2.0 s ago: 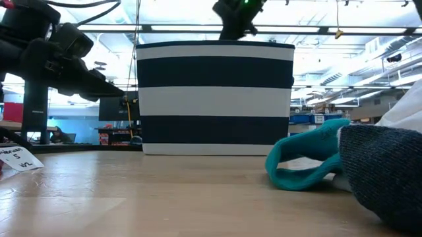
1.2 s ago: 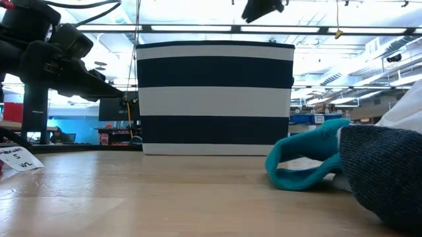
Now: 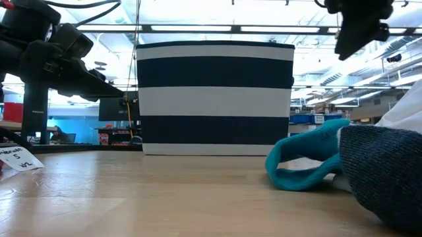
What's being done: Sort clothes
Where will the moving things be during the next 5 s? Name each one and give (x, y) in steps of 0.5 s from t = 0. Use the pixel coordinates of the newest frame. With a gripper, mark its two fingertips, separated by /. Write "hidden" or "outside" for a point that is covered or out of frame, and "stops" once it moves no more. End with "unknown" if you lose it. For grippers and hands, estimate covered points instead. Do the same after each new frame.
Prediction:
coral red cloth: hidden hidden hidden hidden (325, 95) (289, 28) (258, 30) (249, 66) hidden hidden hidden
robot's right gripper: (337, 54)/(341, 60) (350, 88)/(356, 90) (335, 135)/(344, 136) (345, 152)/(346, 152) (305, 55)/(306, 56) outside outside (237, 52)/(238, 52) (231, 102)/(232, 103) (233, 82)/(237, 85) (268, 29)/(273, 33)

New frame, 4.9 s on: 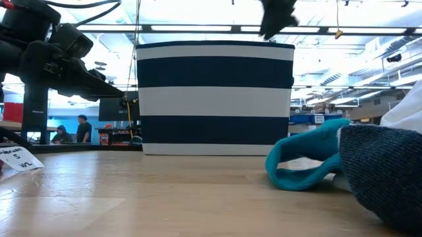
light pink sock: hidden hidden hidden hidden hidden hidden (286, 31) (243, 40) hidden hidden hidden
robot's right gripper: (260, 36)/(265, 40) (307, 39)/(312, 43) (334, 107)/(340, 108) (329, 150)/(335, 151) (326, 152)/(326, 153) (303, 70)/(303, 70) (270, 11)/(270, 11) (236, 22)/(236, 22) (230, 77)/(231, 77) (225, 100)/(229, 102) (245, 46)/(250, 50)

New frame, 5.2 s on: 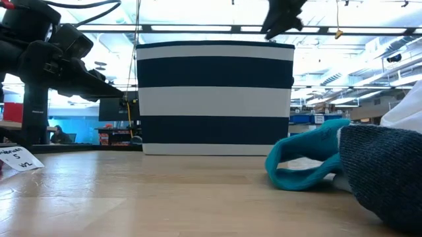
white cloth: (410, 125) (410, 125) (410, 125) (409, 126) (405, 131) (393, 121) (338, 57) (265, 12) (234, 26) (234, 76) hidden
robot's right gripper: (261, 33)/(266, 39) (311, 40)/(315, 47) (388, 58)/(391, 65) outside outside (397, 96)/(397, 96) (319, 6)/(319, 7) outside outside (214, 65)/(214, 66) (207, 107)/(208, 108)

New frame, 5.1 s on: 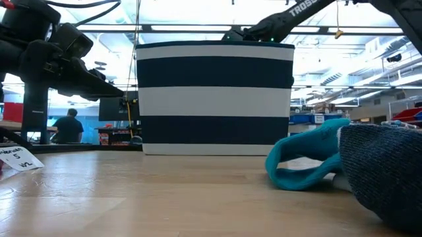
teal sock: (313, 155) (313, 155) (313, 155) (313, 155) (313, 155) (312, 156) (307, 162) (239, 158) (215, 109) (211, 41) hidden
dark blue knit sock: (388, 174) (388, 174) (388, 174) (388, 174) (388, 174) (388, 174) (390, 173) (381, 175) stops
robot's right gripper: (207, 103)/(209, 105) (228, 48)/(231, 53) (281, 30)/(284, 36) (339, 49)/(341, 56) (317, 82)/(314, 89) (299, 112)/(293, 120) (300, 155)/(280, 162) (229, 176)/(228, 175) (204, 109)/(204, 109) (214, 23)/(214, 23) (225, 18)/(225, 18)

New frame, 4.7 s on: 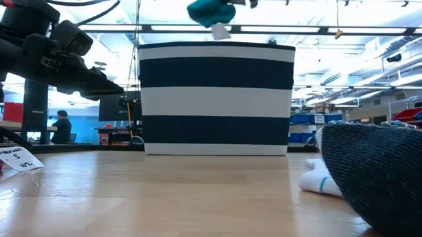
maroon cloth with paper tag: (3, 162) (3, 162) (3, 162) (3, 162) (3, 162) (3, 162) (3, 162) (3, 162) (6, 159) (11, 155) (75, 98)
robot's left gripper: (122, 90)/(116, 87) (122, 90)/(116, 87) (123, 89)/(117, 87) (127, 75)/(121, 72) (132, 52)/(129, 43) (129, 44)/(126, 35) (61, 79)/(62, 69) (4, 116)/(14, 111) outside outside (84, 55)/(84, 55)
robot's right gripper: (214, 0)/(214, 0) (232, 45)/(233, 45) (236, 54)/(241, 57) (272, 28)/(277, 34) (327, 33)/(328, 44) (336, 74)/(336, 88) (336, 63)/(333, 80) (338, 62)/(335, 79) (337, 63)/(334, 79) (335, 64)/(333, 80) (333, 68)/(331, 83)

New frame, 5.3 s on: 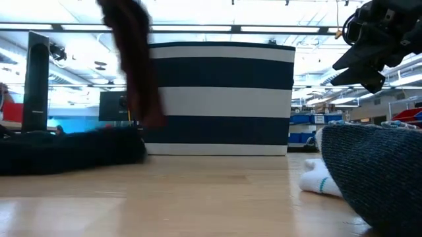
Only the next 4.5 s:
maroon cloth with paper tag: (136, 61) (171, 22) hidden hidden hidden hidden hidden hidden hidden hidden
robot's left gripper: (121, 5)/(121, 5) outside outside (218, 65)/(219, 65) (232, 109)/(235, 107) (225, 61)/(229, 56) (202, 15)/(205, 10) (142, 44)/(145, 37) (112, 108)/(116, 104) (72, 162)/(75, 162)
robot's right gripper: (333, 69)/(331, 83) (331, 69)/(330, 83) (331, 72)/(330, 85) (331, 71)/(330, 85) (331, 72)/(330, 85) (331, 73)/(330, 86) (332, 76)/(330, 89) (333, 84)/(331, 96) (330, 81)/(329, 94) (330, 81)/(329, 94)

